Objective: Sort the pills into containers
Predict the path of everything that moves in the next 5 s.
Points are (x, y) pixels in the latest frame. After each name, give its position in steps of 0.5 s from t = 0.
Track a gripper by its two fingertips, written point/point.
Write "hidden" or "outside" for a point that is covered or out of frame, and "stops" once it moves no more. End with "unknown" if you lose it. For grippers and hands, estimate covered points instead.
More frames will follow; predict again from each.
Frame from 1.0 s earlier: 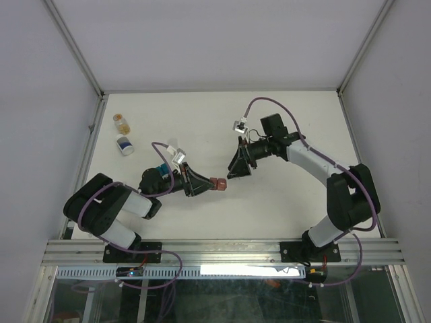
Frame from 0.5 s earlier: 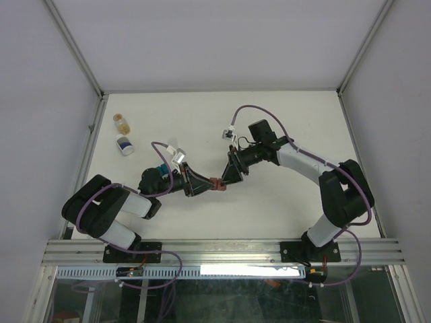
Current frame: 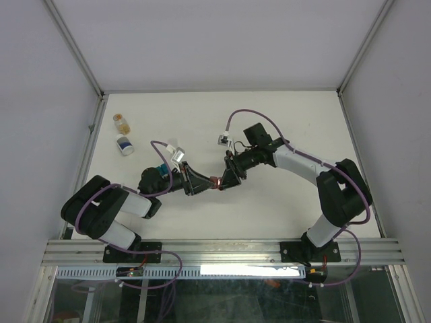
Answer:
red pill box: (218, 183) (218, 183) (218, 184) (209, 166) (201, 146) (190, 120) (175, 117) (163, 118) (157, 120) stops
robot's left gripper: (214, 181)/(215, 183) (214, 182)/(215, 184) (214, 182)/(215, 184) (211, 180)/(212, 181) (196, 147)/(198, 146) (187, 120)/(189, 118) (171, 120)/(173, 118) (160, 120)/(162, 117) (154, 123)/(156, 119) stops
robot's right gripper: (219, 188)/(220, 184) (220, 188)/(220, 185) (219, 188)/(220, 185) (223, 182)/(226, 174) (237, 162)/(242, 153) stops

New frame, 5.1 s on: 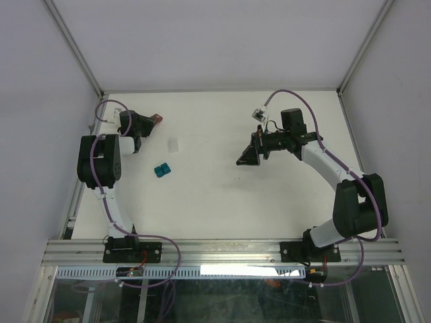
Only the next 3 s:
robot's left gripper: (153, 123)/(154, 119) (152, 128)/(154, 119) (146, 132)/(151, 119) (129, 104)/(144, 99) (137, 96)/(151, 103) (142, 101)/(155, 112) (144, 103)/(156, 115)
robot's right gripper: (237, 162)/(242, 154) (237, 162)/(242, 154) (238, 162)/(244, 153) (258, 131)/(276, 115) (274, 104)/(299, 86) (279, 104)/(304, 90) (280, 105)/(304, 90)

